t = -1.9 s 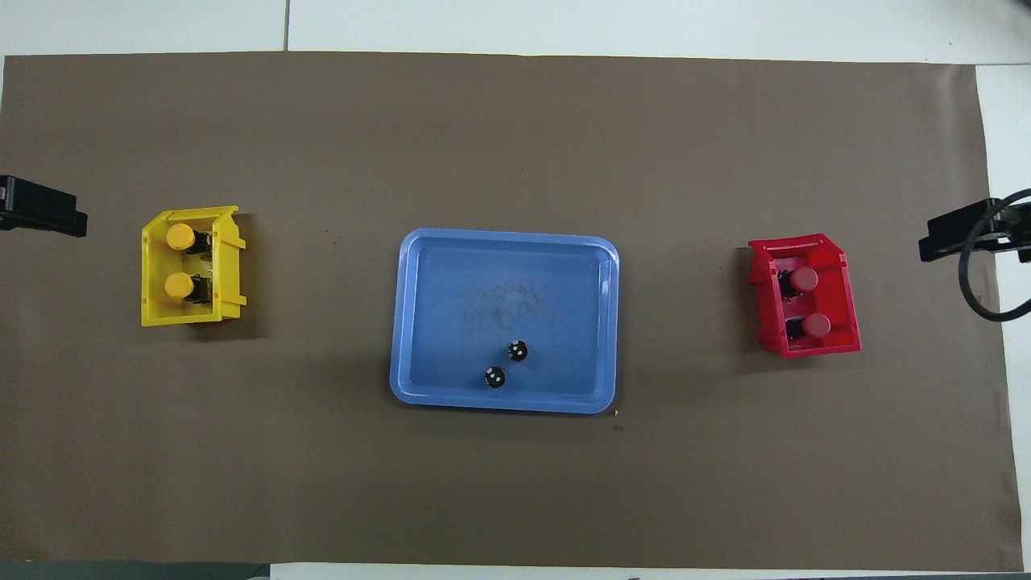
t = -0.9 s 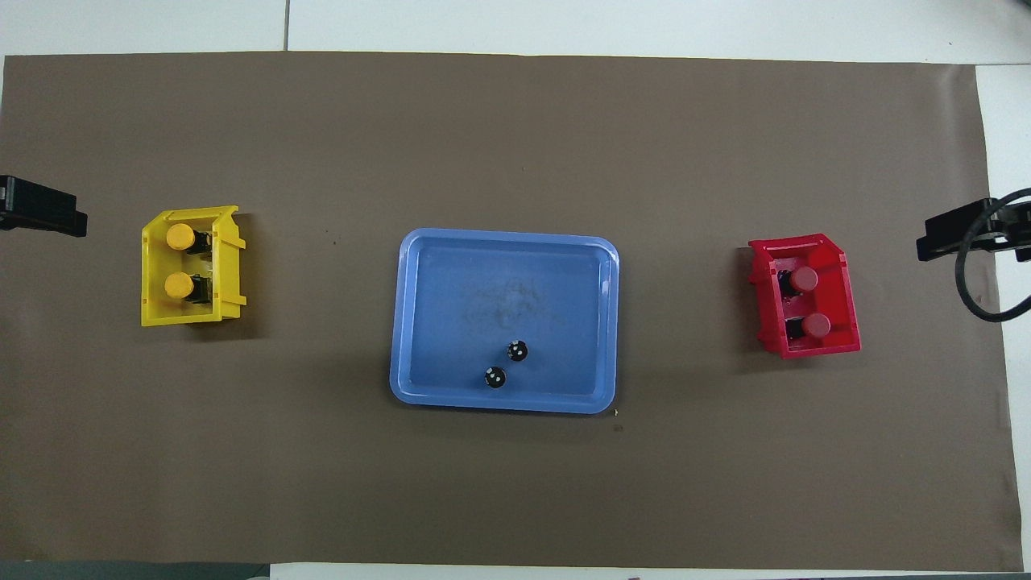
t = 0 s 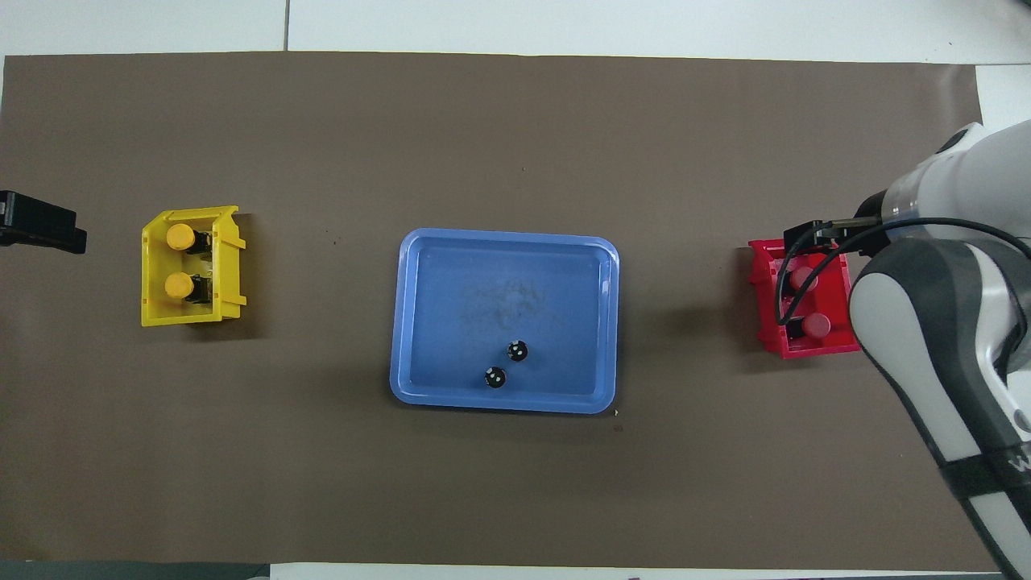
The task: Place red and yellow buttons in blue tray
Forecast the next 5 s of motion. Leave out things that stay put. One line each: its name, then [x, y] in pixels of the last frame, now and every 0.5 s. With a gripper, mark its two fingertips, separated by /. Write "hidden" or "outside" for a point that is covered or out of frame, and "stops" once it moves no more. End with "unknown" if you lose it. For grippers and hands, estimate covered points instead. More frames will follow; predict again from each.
red button with black base: [799, 280] [799, 280] [799, 280] [799, 280] [804, 269] [813, 251] [731, 224] hidden hidden [519, 290] [519, 290]
robot's left gripper: [68, 241]/outside [56, 254]/outside [56, 255]/outside [56, 255]/outside [56, 255]/outside [56, 255]/outside [56, 255]/outside [56, 255]/outside [56, 255]/outside [56, 255]/outside [57, 266]/outside
robot's right gripper: [854, 248]/[788, 250] [853, 259]/[803, 259] [835, 266]/[790, 267] [831, 270]/[788, 271] [825, 274]/[785, 275] [824, 269]/[797, 270] [775, 206]/[743, 206] [558, 250]/[530, 247] [531, 281]/[506, 280] [545, 273]/[498, 270] [731, 228]/[671, 228]

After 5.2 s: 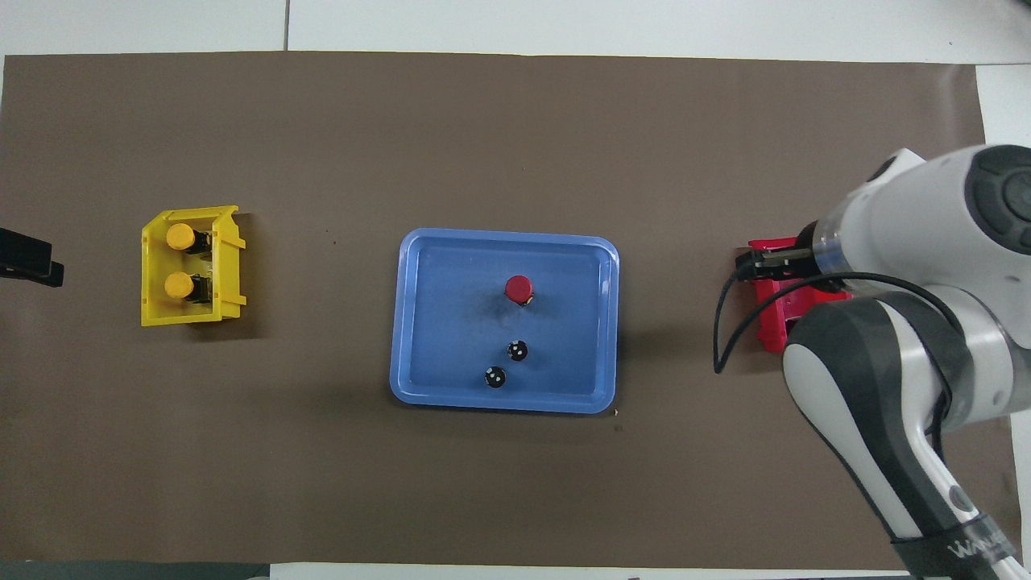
red button with black base: [810, 325] [810, 325] [810, 325] [810, 325] [811, 325] [815, 324] hidden hidden hidden hidden [586, 298]
yellow button with black base: [187, 238] [187, 238] [187, 238] [187, 238] [187, 238] [187, 238] [181, 211] [408, 261] [469, 296] stops
robot's left gripper: [47, 272]/outside [136, 228]/[70, 236] [183, 213]/[132, 218] [189, 219]/[140, 224] [200, 226]/[153, 230] [193, 230]/[164, 232] [164, 200]/[133, 205] [423, 245]/[396, 253] [478, 282]/[448, 291] [360, 238]/[301, 254] [128, 236]/[78, 243]
robot's right gripper: [808, 267]/[750, 271] [856, 308]/[806, 317] [840, 309]/[798, 317] [841, 317]/[801, 323] [832, 325]/[797, 330] [835, 317]/[808, 321] [757, 255]/[724, 255] [616, 272]/[588, 271] [602, 296]/[576, 296] [605, 303]/[574, 303] [690, 253]/[620, 243]

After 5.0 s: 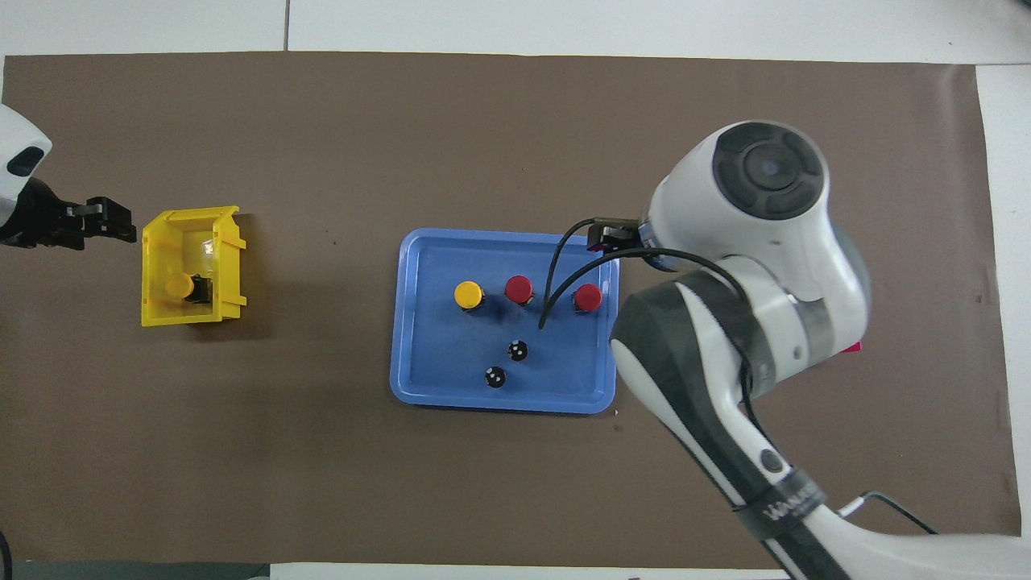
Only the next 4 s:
yellow button with black base: [185, 287] [185, 287] [185, 287] [181, 262] [298, 267] [412, 289] [431, 297] stops
robot's left gripper: [127, 233]/[77, 241] [168, 258]/[124, 262] [195, 280]/[154, 283] [171, 270]/[142, 273] [343, 245]/[314, 253] [416, 276]/[389, 282] [445, 290]/[419, 296] [436, 284]/[411, 291] [405, 267]/[343, 281]
robot's right gripper: [678, 258]/[610, 249] [927, 244]/[838, 222] outside/[964, 257] outside/[960, 264] outside/[951, 266] stops

